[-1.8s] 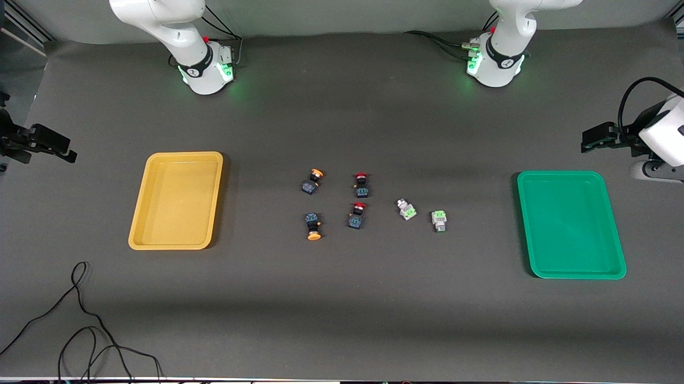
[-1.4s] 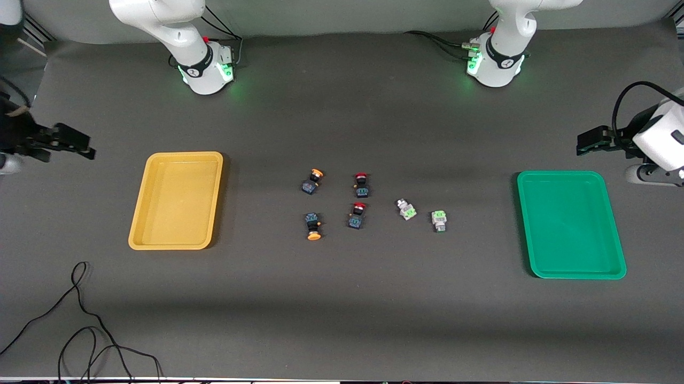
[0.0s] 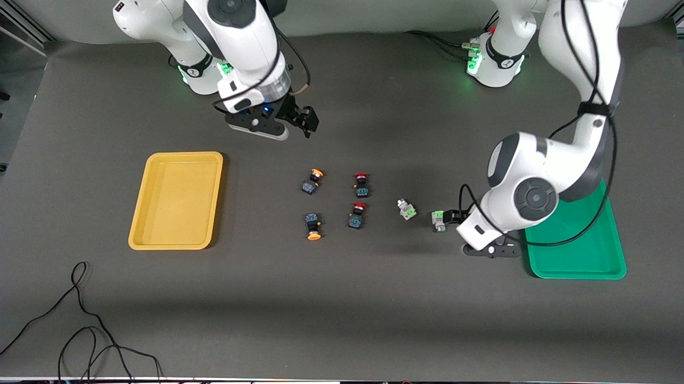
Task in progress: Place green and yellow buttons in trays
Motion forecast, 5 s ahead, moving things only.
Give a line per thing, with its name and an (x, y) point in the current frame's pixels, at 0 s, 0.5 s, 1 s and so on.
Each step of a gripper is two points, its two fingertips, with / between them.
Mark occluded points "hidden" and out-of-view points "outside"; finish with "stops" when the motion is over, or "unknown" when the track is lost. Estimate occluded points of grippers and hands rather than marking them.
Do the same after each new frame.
yellow button with black body: (312, 181) (312, 181) (313, 181) (315, 180) (317, 179) (318, 178) (243, 170) (148, 183) (139, 195) (147, 205) hidden
green and white button: (438, 220) (438, 220) (438, 220) hidden hidden (489, 210) (564, 216) (597, 219) (596, 221) (592, 221) (589, 220)
robot's left gripper: (450, 221)/(482, 222) (438, 222)/(467, 223) (432, 220)/(460, 220) (425, 220)/(447, 219) (433, 220)/(445, 219) (481, 209)/(495, 207) (560, 209)/(575, 209) (588, 214)/(603, 215) (586, 216)/(600, 217) (582, 217)/(595, 218) (575, 218)/(596, 219)
robot's right gripper: (273, 128)/(306, 136) (284, 159)/(313, 167) (291, 177)/(317, 185) (293, 180)/(317, 188) (300, 185)/(313, 190) (302, 183)/(313, 187) (229, 181)/(243, 183) (129, 191)/(143, 190) (134, 203)/(146, 202) (141, 213)/(155, 211) (130, 219)/(157, 214)

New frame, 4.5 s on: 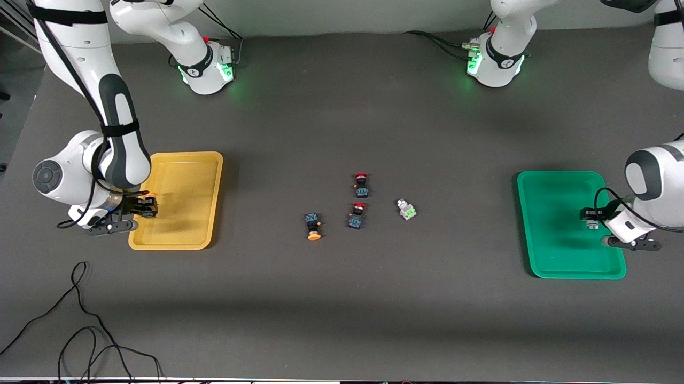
yellow button with black body: (313, 226) (313, 226) (313, 226) (313, 226) (314, 227) (315, 227) (313, 226) (279, 220) (210, 211) (170, 203) (186, 207)
green and white button: (406, 209) (406, 209) (406, 209) (406, 209) (406, 209) (406, 209) (406, 209) (407, 209) (413, 205) (439, 199) (524, 203)
robot's left gripper: (583, 217)/(596, 218) (576, 217)/(594, 219) (575, 211)/(604, 214) (553, 207)/(581, 205) (480, 212)/(510, 204) (422, 222)/(448, 208) (395, 221)/(417, 205) (397, 215)/(418, 201) (404, 215)/(414, 208) (435, 205)/(447, 198) (521, 210)/(537, 208)
robot's right gripper: (142, 212)/(154, 211) (130, 218)/(158, 214) (134, 221)/(165, 219) (237, 218)/(268, 221) (291, 223)/(320, 226) (297, 231)/(323, 233) (308, 234)/(318, 234) (286, 222)/(297, 223) (187, 218)/(198, 218) (166, 210)/(176, 208) (182, 212)/(193, 210)

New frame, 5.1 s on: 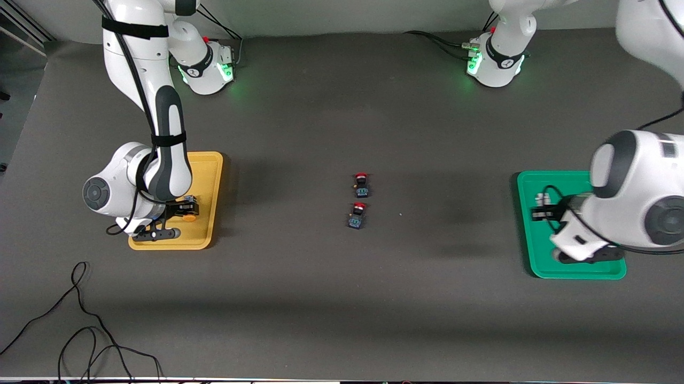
green and white button: (544, 204) (574, 215) (564, 217) (554, 219) stops
robot's left gripper: (537, 211)/(553, 209) (565, 220)/(580, 221) (541, 223)/(554, 225) (543, 220)/(558, 222) (555, 214)/(587, 217) (585, 168)/(631, 169) (590, 146)/(639, 149) (582, 143)/(629, 147) (571, 140)/(620, 144) (560, 139)/(608, 143) (555, 143)/(600, 146)
robot's right gripper: (181, 213)/(196, 212) (163, 214)/(191, 212) (130, 196)/(165, 194) (91, 176)/(130, 173) (61, 162)/(100, 160) (54, 154)/(92, 152) (52, 154)/(91, 152) (52, 153)/(91, 153) (50, 153)/(90, 153) stops

